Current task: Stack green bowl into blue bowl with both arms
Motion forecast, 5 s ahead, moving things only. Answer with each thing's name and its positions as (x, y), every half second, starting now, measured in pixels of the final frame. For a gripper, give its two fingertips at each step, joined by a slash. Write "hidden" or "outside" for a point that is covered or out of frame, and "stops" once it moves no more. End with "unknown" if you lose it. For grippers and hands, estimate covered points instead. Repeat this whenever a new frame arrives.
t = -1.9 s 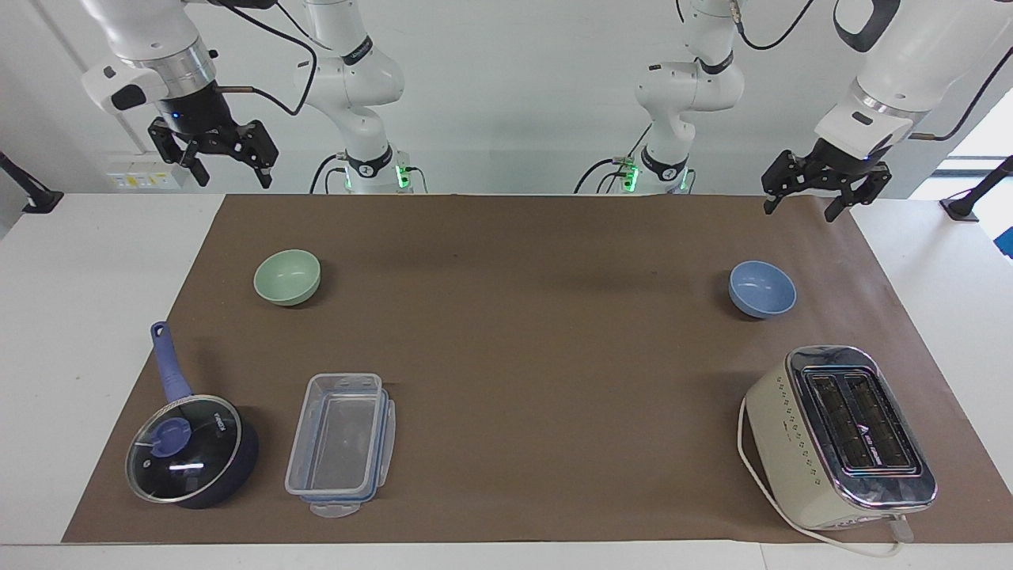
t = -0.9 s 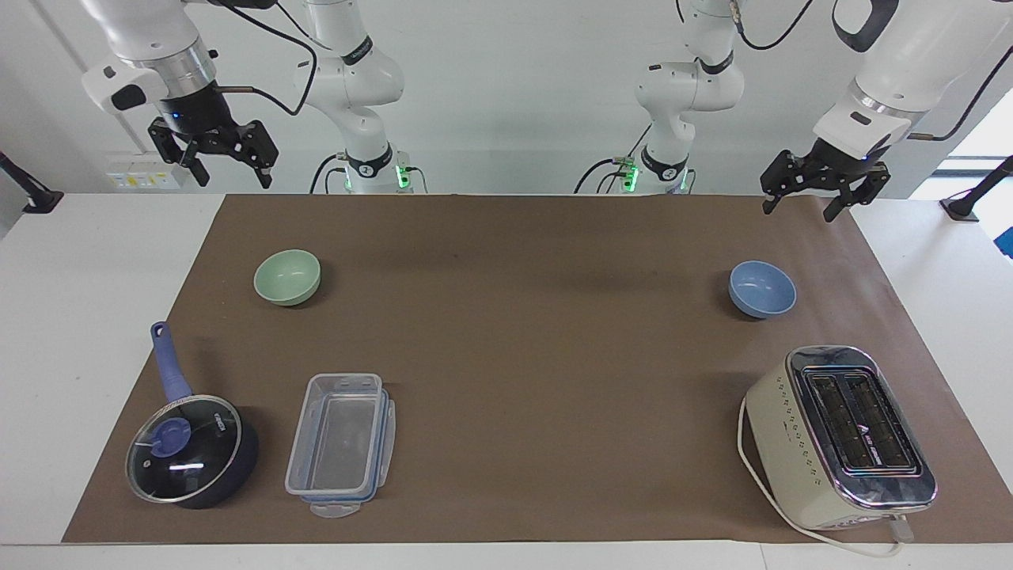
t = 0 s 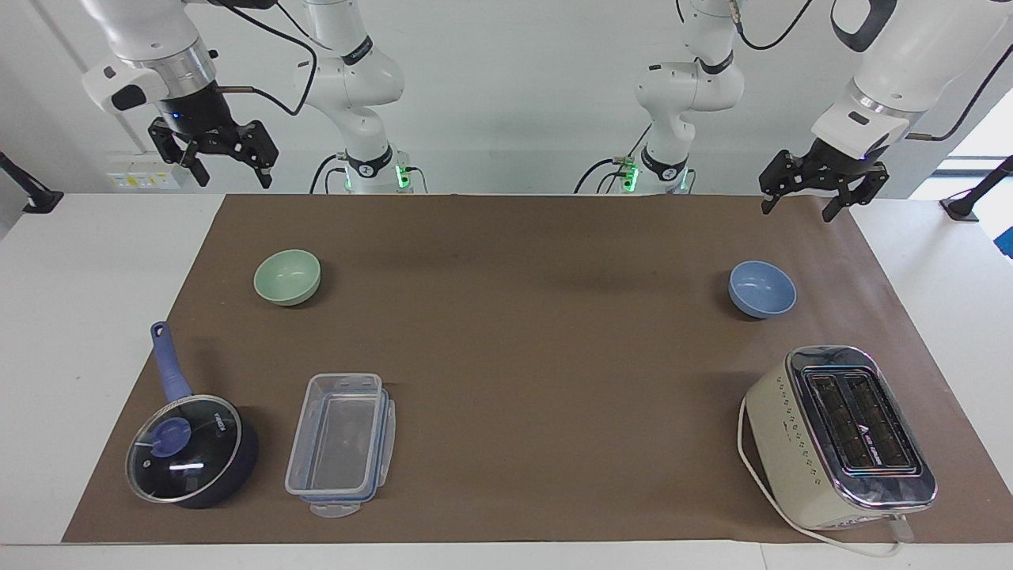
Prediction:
blue bowl: (761, 290) (761, 290) (761, 290) (761, 290) (761, 290) (761, 290) (760, 289) (755, 286) (699, 290) (614, 290) (560, 300)
robot's left gripper: (769, 210)/(825, 217) (772, 211)/(828, 219) (797, 232)/(848, 241) (791, 255)/(838, 263) (789, 278)/(831, 282) (782, 290)/(810, 293) (778, 297)/(787, 298) (783, 295)/(785, 295) (729, 296)/(731, 296) (635, 293)/(638, 293) (589, 303)/(591, 303)
robot's right gripper: (207, 182)/(265, 184) (207, 182)/(265, 184) (207, 182)/(265, 184) (207, 182)/(265, 184) (206, 181)/(265, 184) (206, 181)/(265, 184) (207, 181)/(265, 183) (208, 181)/(266, 183) (205, 183)/(262, 185) (208, 238)/(262, 237) (216, 282)/(263, 278)

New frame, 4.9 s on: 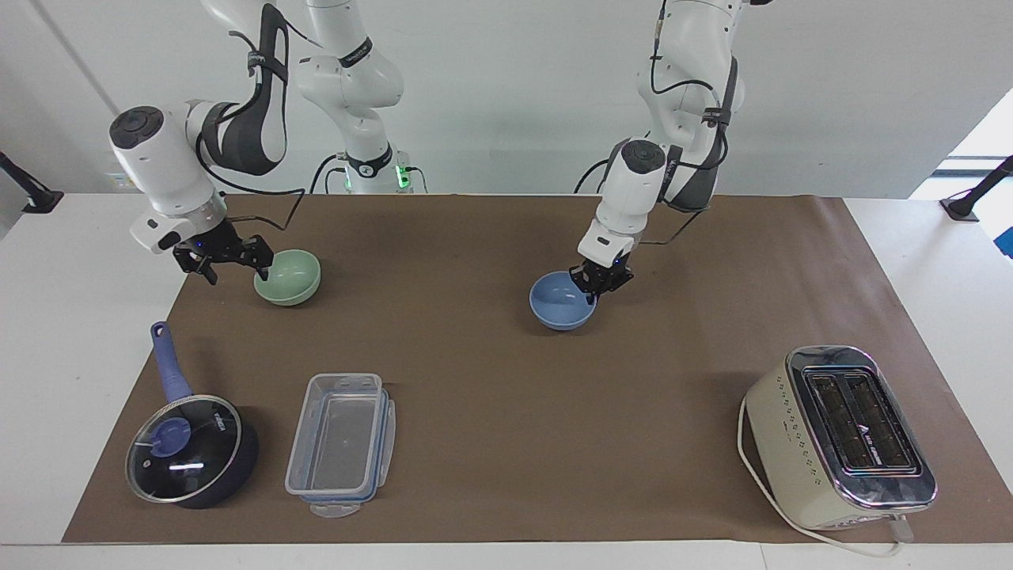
blue bowl: (562, 301) (545, 294) (536, 294) stops
green bowl: (286, 277) (286, 277) (286, 277) (286, 280) (283, 280) (287, 271) (338, 259) (422, 254) (495, 253) (519, 267) (531, 278)
robot's left gripper: (589, 302)/(591, 302) (574, 299)/(576, 299) (559, 292)/(563, 292) (550, 290)/(578, 290) (624, 264)/(670, 270) (716, 232)/(768, 239) (751, 216)/(806, 223) (770, 212)/(826, 221) stops
robot's right gripper: (217, 281)/(265, 277) (227, 286)/(270, 281) (242, 288)/(269, 284) (251, 288)/(260, 286) (252, 288)/(253, 288) (245, 274)/(247, 274) (296, 265)/(298, 264) (393, 253)/(395, 253) (459, 253)/(461, 253) (485, 266)/(487, 266) (497, 277)/(499, 277)

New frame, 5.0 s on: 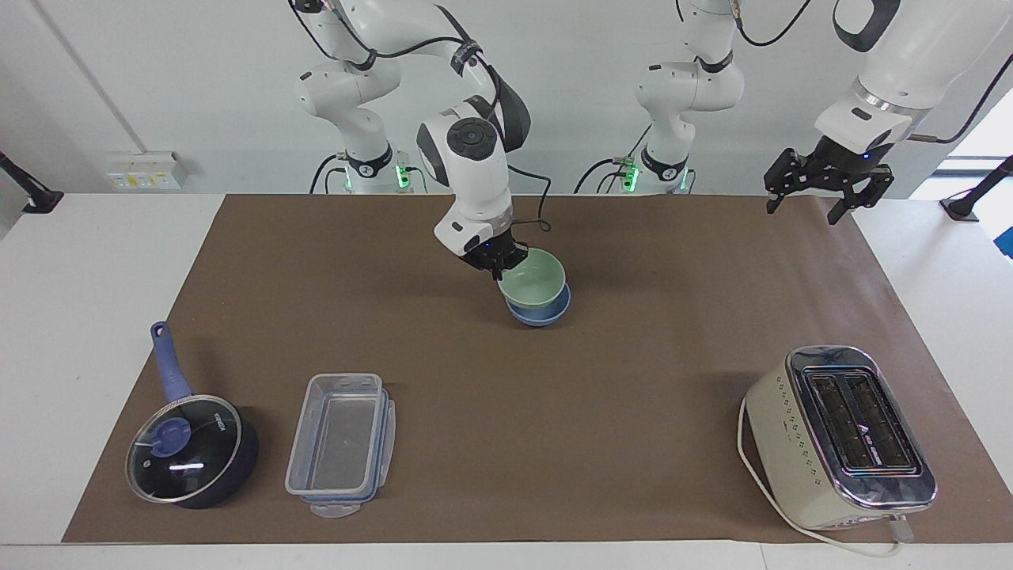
robot's right gripper: (497, 278)/(499, 278) (505, 283)/(507, 283) (505, 287)/(507, 287) (507, 291)/(509, 291) (509, 290)/(510, 290) (508, 289)/(510, 289) (507, 289)/(509, 288) (501, 290)/(512, 290) (476, 290)/(520, 288) (400, 273)/(449, 274) (329, 227)/(380, 230)

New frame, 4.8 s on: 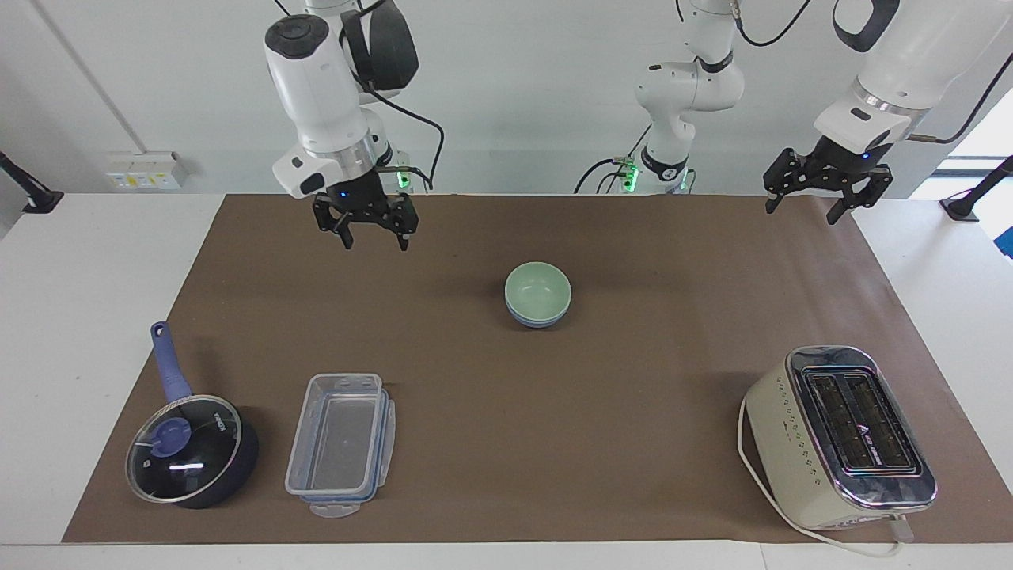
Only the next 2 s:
robot's right gripper: (353, 246)/(403, 248) (294, 218)/(345, 221) (248, 203)/(302, 205) (220, 172)/(276, 177) (221, 178)/(278, 182)

